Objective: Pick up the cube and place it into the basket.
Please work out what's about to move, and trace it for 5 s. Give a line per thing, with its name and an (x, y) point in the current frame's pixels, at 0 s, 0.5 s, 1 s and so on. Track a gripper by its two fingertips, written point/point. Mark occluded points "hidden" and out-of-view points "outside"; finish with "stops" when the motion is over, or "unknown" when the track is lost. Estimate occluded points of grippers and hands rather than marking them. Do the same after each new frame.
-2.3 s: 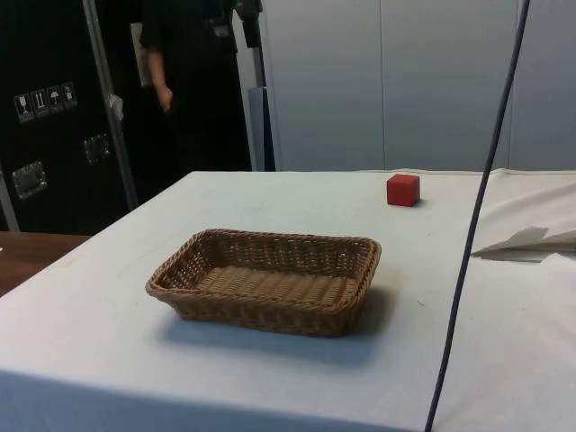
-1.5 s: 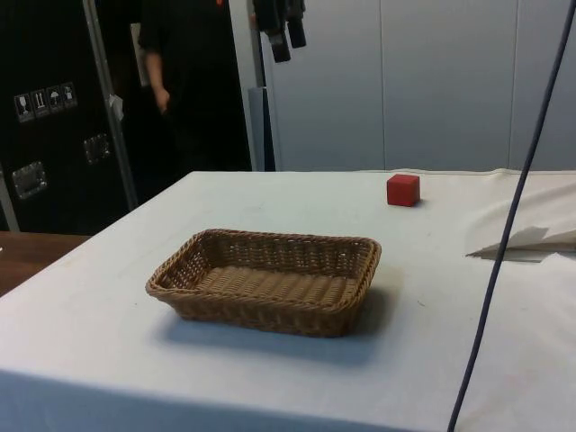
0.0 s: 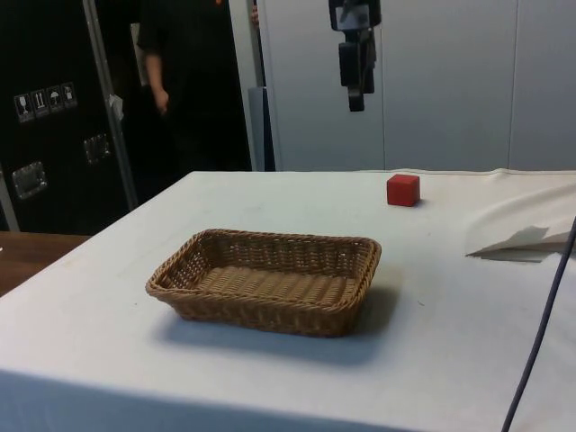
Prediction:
red cube: (403, 190) (403, 190) (403, 190) (403, 190) (403, 190) (403, 190) (404, 189) (404, 187) (399, 179) (393, 170) (377, 162)
black robot gripper: (356, 110)/(368, 92) (368, 123)/(379, 105) (380, 137)/(391, 119) (390, 151)/(401, 132) (394, 165)/(407, 146) (397, 180)/(411, 159) (397, 191)/(411, 173) (397, 192)/(409, 179) (391, 184)/(404, 171) (386, 175)/(399, 163) (370, 167)/(383, 154)

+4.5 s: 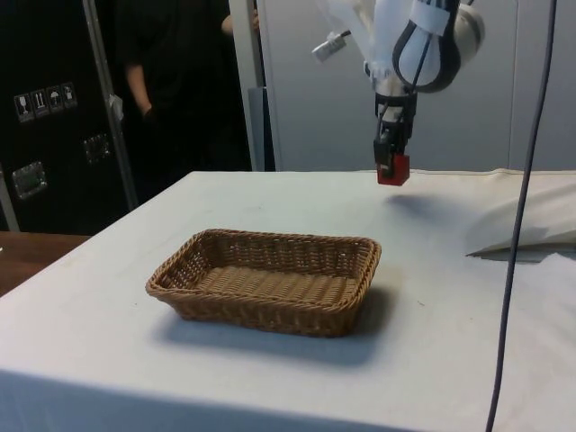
red cube: (393, 170) (377, 162) (361, 154) (346, 146) (329, 143) (310, 139) (290, 137) (274, 141) (257, 156) (255, 196) (257, 223)
black robot gripper: (386, 175)/(399, 163) (370, 167)/(383, 154) (354, 159)/(367, 146) (337, 151)/(351, 138) (320, 149)/(335, 134) (301, 146)/(317, 131) (281, 144)/(298, 129) (264, 149)/(282, 133) (247, 165)/(265, 147) (244, 207)/(264, 186) (246, 233)/(266, 211)

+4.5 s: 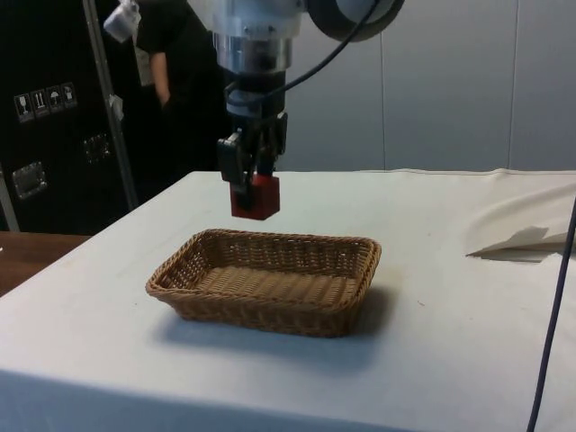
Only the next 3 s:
red cube: (255, 196) (257, 223) (260, 250) (262, 276) stops
black robot gripper: (244, 207)/(264, 186) (246, 233)/(266, 211) (247, 259)/(268, 236) (249, 285)/(271, 261) (238, 262)/(264, 238) (227, 240)/(257, 215) (219, 221)/(251, 196)

